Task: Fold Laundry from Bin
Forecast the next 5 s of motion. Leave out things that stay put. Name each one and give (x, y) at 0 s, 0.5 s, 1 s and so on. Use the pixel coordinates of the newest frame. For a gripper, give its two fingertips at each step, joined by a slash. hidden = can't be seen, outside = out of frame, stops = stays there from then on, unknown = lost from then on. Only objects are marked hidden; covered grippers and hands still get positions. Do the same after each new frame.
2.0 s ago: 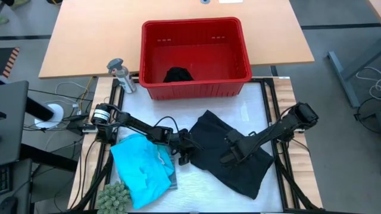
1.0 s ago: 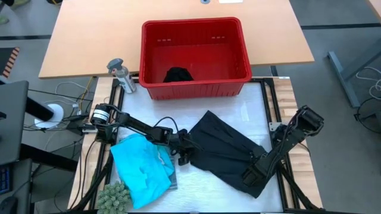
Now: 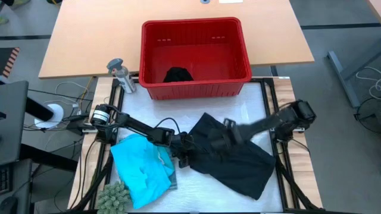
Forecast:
left gripper: (195, 154)/(196, 152) (195, 155)/(196, 152) (195, 153)/(197, 150) (196, 152)/(198, 149) (196, 152)/(198, 149) (196, 152)/(198, 149) (196, 151)/(198, 149) (195, 150)/(197, 146) (189, 145)/(194, 137) (188, 141)/(194, 132) (189, 140)/(196, 131)
right gripper: (209, 146)/(211, 148) (206, 127)/(210, 130) (204, 126)/(210, 130) (201, 127)/(208, 132) (201, 125)/(205, 128) (205, 118)/(206, 120) (209, 111)/(212, 114) (218, 113)/(223, 118) (228, 140)/(233, 148) (228, 144)/(234, 152) (228, 147)/(235, 155)

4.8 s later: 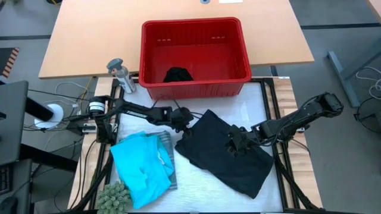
black shorts: (225, 154) (225, 154) (225, 154) (221, 152) (217, 150) (216, 149) (214, 147) (210, 140) (207, 135) (204, 136) (200, 136)
left gripper: (188, 139)/(194, 129) (192, 143)/(198, 133) (195, 141)/(198, 137) (190, 139)/(192, 137) (184, 137)/(186, 134) (185, 133)/(187, 131) (189, 129)/(191, 126) (193, 124)/(195, 121) (193, 124)/(194, 122) (189, 125)/(190, 123) (187, 126)/(189, 124)
right gripper: (228, 147)/(235, 155) (228, 147)/(235, 155) (229, 149)/(232, 153) (230, 150)/(231, 153) (229, 148)/(231, 150) (224, 144)/(226, 146) (216, 140)/(218, 143) (210, 131)/(212, 133) (208, 120)/(211, 124) (217, 118)/(223, 125) (213, 130)/(219, 137)

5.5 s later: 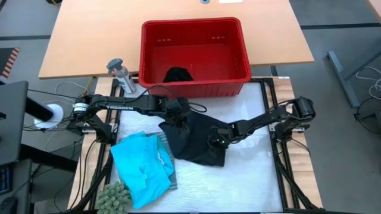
left gripper: (185, 127)/(187, 124) (189, 122)/(190, 120) (189, 121)/(190, 119) (190, 122)/(192, 120) (198, 128)/(200, 126) (206, 133)/(208, 131) (212, 138)/(214, 134) (206, 136)/(211, 128) (187, 129)/(192, 120) (170, 132)/(175, 122) (172, 143)/(177, 132)
right gripper: (210, 141)/(215, 149) (215, 135)/(218, 140) (223, 136)/(227, 143) (216, 139)/(219, 144) (215, 140)/(217, 143) stops

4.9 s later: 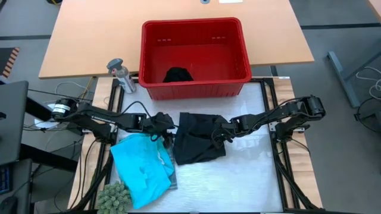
left gripper: (171, 142)/(176, 131) (177, 144)/(182, 135) (190, 139)/(192, 136) (196, 147)/(198, 145) (199, 151)/(202, 147) (194, 150)/(200, 142) (187, 154)/(192, 144) (183, 150)/(186, 140) (183, 150)/(186, 140) (187, 151)/(190, 143) (196, 150)/(197, 147)
right gripper: (214, 138)/(215, 140) (214, 138)/(215, 140) (215, 133)/(218, 137) (219, 126)/(223, 134) (214, 127)/(218, 134) (209, 130)/(213, 137) (200, 133)/(204, 140) (192, 137)/(196, 143) (194, 136)/(196, 138) (198, 121)/(200, 124) (208, 112)/(211, 116)

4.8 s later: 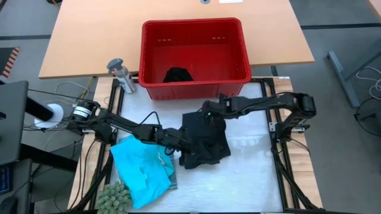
black shorts: (205, 139) (206, 136) (206, 136) (206, 136) (206, 136) (207, 136) (208, 136) (215, 135) (220, 136) stops
left gripper: (195, 150)/(196, 147) (197, 149)/(198, 146) (190, 149)/(192, 144) (189, 149)/(190, 144) (189, 148)/(190, 143) (192, 151)/(194, 146) (197, 154)/(198, 151) (201, 154)/(202, 151) (201, 154)/(202, 150) (203, 149)/(204, 144) (206, 152)/(207, 148)
right gripper: (202, 115)/(204, 118) (217, 108)/(221, 114) (206, 124)/(211, 130) (200, 130)/(206, 137) (202, 130)/(208, 136) (207, 130)/(211, 135) (212, 132)/(215, 135) (227, 128)/(229, 130) (227, 133)/(230, 138) (224, 152)/(229, 159) (228, 156)/(231, 161)

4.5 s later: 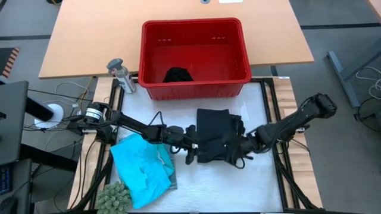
left gripper: (203, 149)/(204, 144) (206, 152)/(207, 148) (208, 154)/(210, 151) (206, 149)/(208, 145) (198, 142)/(202, 135) (196, 136)/(201, 128) (196, 137)/(201, 129) (196, 137)/(201, 129) (198, 139)/(202, 131) (199, 141)/(203, 133) (200, 141)/(203, 135)
right gripper: (224, 152)/(229, 159) (228, 156)/(231, 161) (231, 160)/(233, 162) (232, 160)/(234, 164) (234, 156)/(238, 163) (243, 146)/(249, 153) (243, 145)/(248, 154) (240, 144)/(245, 153) (237, 143)/(243, 152) (236, 144)/(241, 152) (235, 145)/(238, 151)

